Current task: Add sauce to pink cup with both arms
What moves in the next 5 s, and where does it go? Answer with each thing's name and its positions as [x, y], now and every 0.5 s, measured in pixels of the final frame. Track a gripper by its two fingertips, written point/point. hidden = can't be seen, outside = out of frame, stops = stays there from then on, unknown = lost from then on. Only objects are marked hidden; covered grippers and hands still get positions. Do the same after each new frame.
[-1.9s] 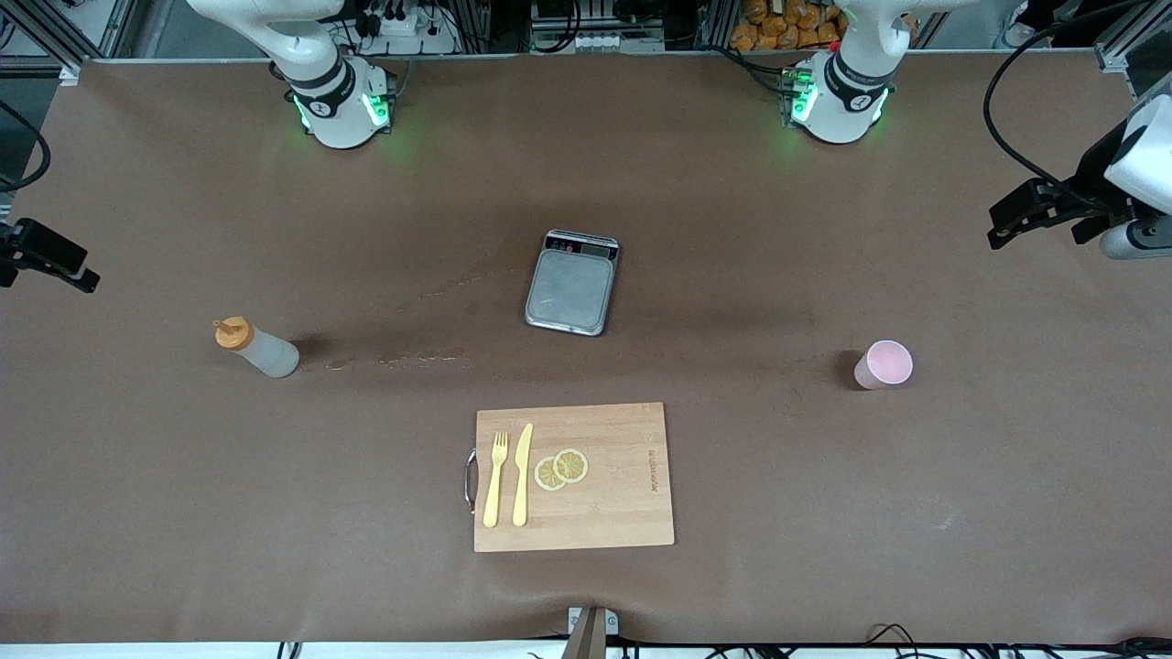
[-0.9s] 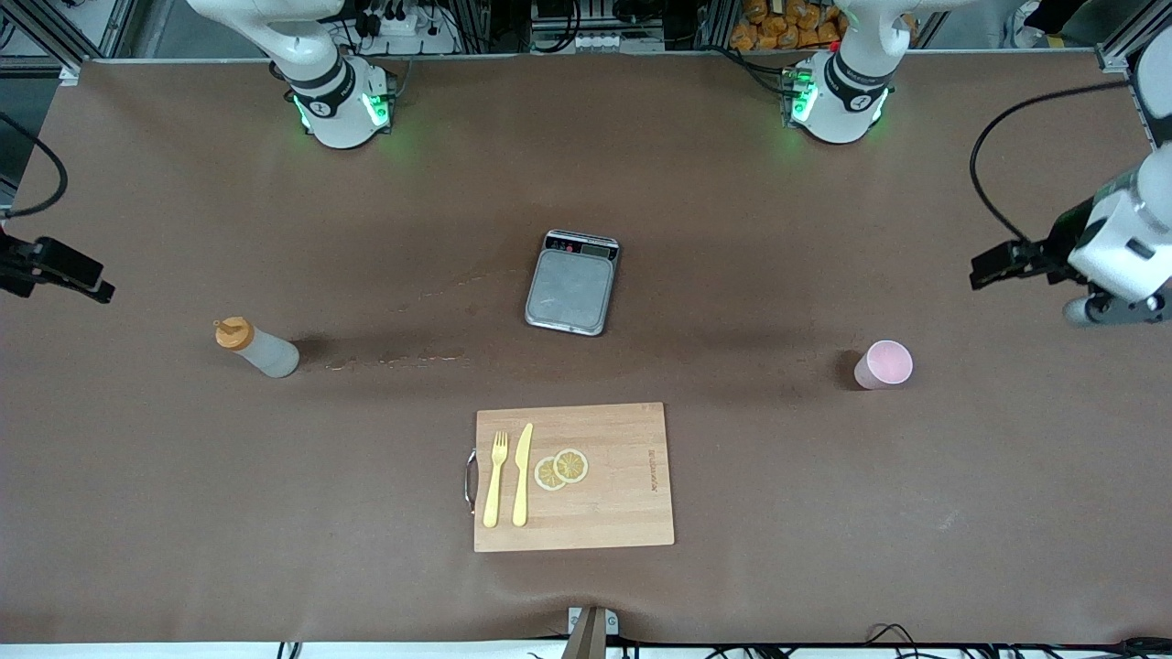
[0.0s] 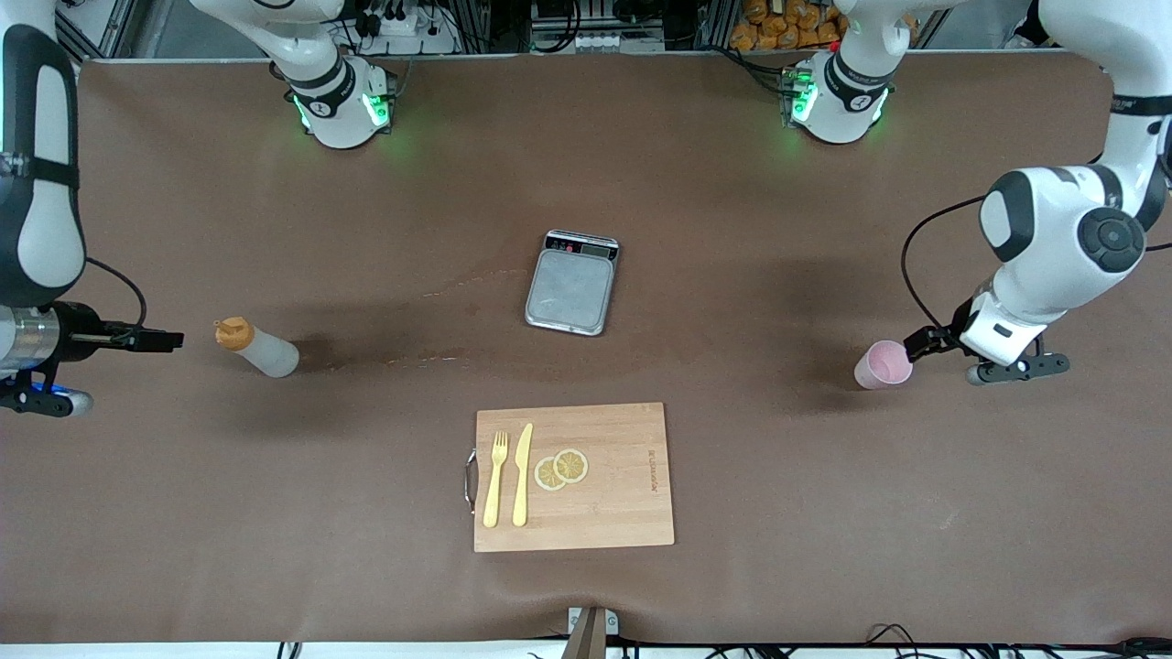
pink cup: [883, 364] [883, 364] [883, 364] [881, 364] [824, 357] [714, 326] [637, 296] [595, 286] [575, 282] stops
robot's left gripper: [911, 358]/[962, 351] [896, 362]/[944, 355] [894, 362]/[926, 358] [902, 363]/[904, 363] [849, 359]/[850, 359] [731, 325]/[734, 325] [652, 290]/[654, 290] [613, 280]/[614, 280] [588, 278]/[590, 278] stops
robot's right gripper: [122, 328]/[178, 339] [144, 314]/[178, 335] [183, 312]/[202, 348] [221, 324]/[228, 368] [244, 329]/[247, 373] [258, 324]/[263, 367] [269, 325]/[274, 359] [271, 329]/[275, 355] [273, 332]/[275, 349] [269, 330]/[272, 347] [259, 336]/[264, 355]

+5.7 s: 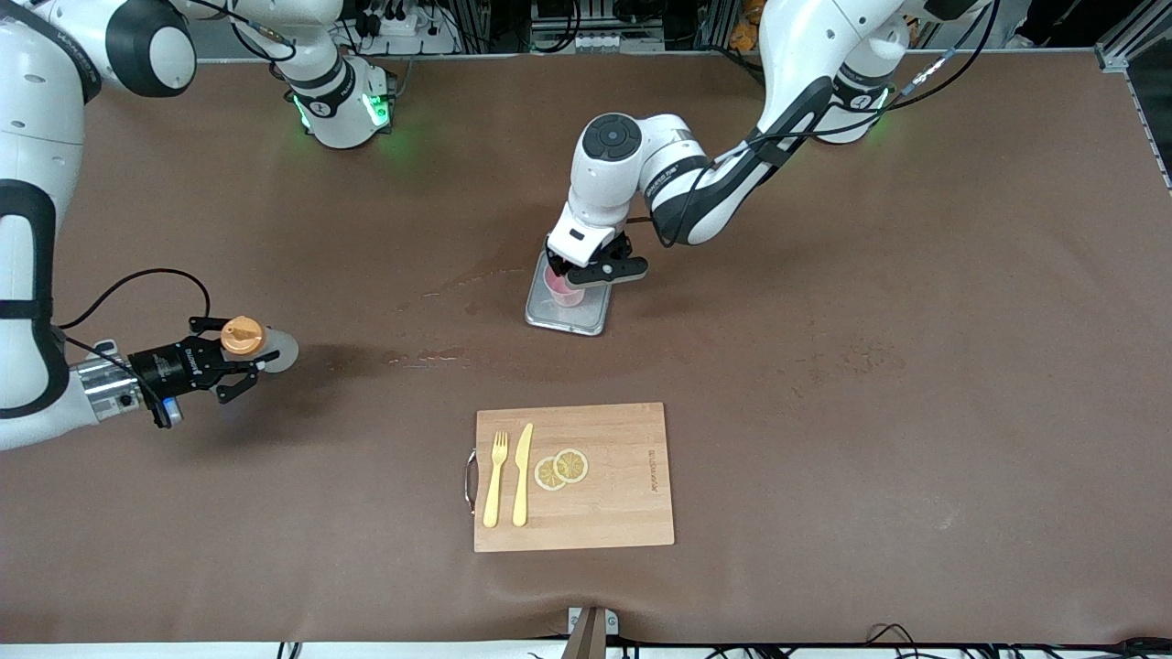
sauce bottle with orange cap: [262, 344] [287, 337] [314, 330] [355, 318] [397, 306] [432, 297] [458, 294] [483, 291] [491, 283] stops
robot's left gripper: [569, 278]/[594, 274] [588, 295]/[640, 280] [685, 344]/[745, 328] [795, 371]/[861, 363] [888, 353]/[958, 346] [925, 321]/[998, 310] [1002, 291]/[1077, 285] [997, 271]/[1073, 268] [990, 263]/[1067, 262] [977, 263]/[1050, 263] [977, 262]/[1050, 262]
robot's right gripper: [271, 331]/[280, 352] [295, 322]/[306, 343] [325, 314]/[338, 334] [356, 305]/[368, 326] [396, 292]/[405, 313] [430, 277]/[436, 297] [458, 272]/[461, 292] [463, 269]/[465, 289] [467, 266]/[468, 285] [458, 259]/[459, 278] [454, 258]/[456, 278]

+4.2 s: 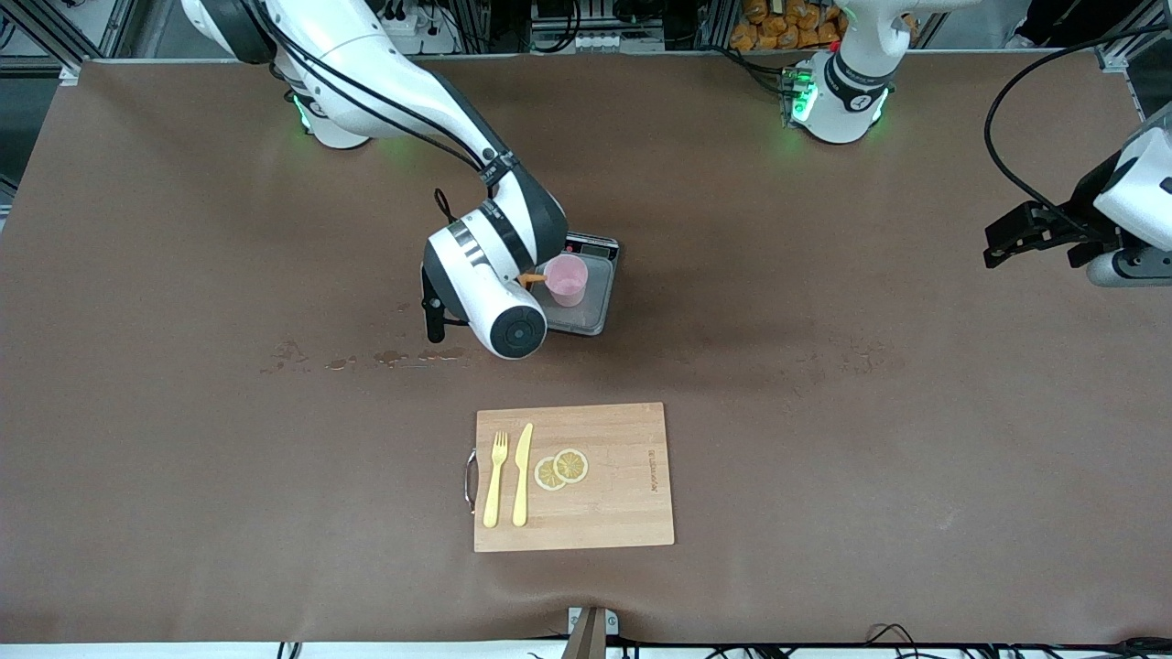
sauce bottle with orange cap: [493, 280] [496, 272] [489, 276] [488, 279] [465, 286] [416, 299] [352, 309] [270, 313] [239, 316] [255, 324] [251, 328]
robot's left gripper: [990, 262]/[1067, 261] [976, 263]/[1048, 263] [979, 261]/[1052, 261] [978, 261]/[1052, 261] [979, 261]/[1052, 261] [976, 260]/[1050, 261] [970, 260]/[1043, 261] [968, 260]/[1042, 261] [959, 259]/[1033, 261] stops
robot's right gripper: [469, 264]/[470, 283] [455, 256]/[456, 276] [453, 261]/[454, 281] [452, 263]/[453, 282] [451, 264]/[452, 284] [411, 284]/[418, 303] [355, 297]/[367, 315] [272, 303]/[287, 319] [241, 305]/[254, 319] [262, 314]/[273, 326] [258, 319]/[267, 331]

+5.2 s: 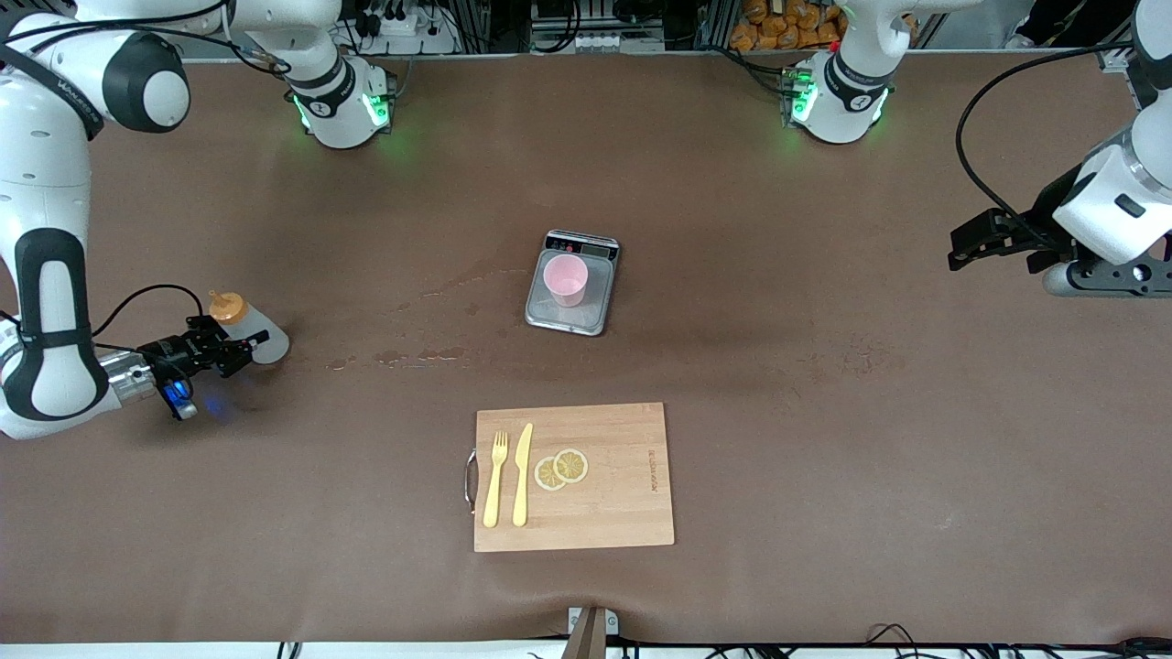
robot's left gripper: [954, 264]/[1026, 266] [953, 264]/[1025, 266] [950, 264]/[1023, 266] [969, 262]/[1045, 263] [979, 262]/[1056, 262] [985, 250]/[1064, 250] stops
robot's right gripper: [257, 319]/[267, 332] [236, 316]/[259, 346] [199, 318]/[224, 347] [159, 327]/[186, 351] [165, 316]/[207, 327] [167, 324]/[226, 328] [134, 335]/[197, 327] [131, 322]/[194, 310] [130, 319]/[195, 305] [60, 314]/[142, 302] [36, 316]/[122, 306]

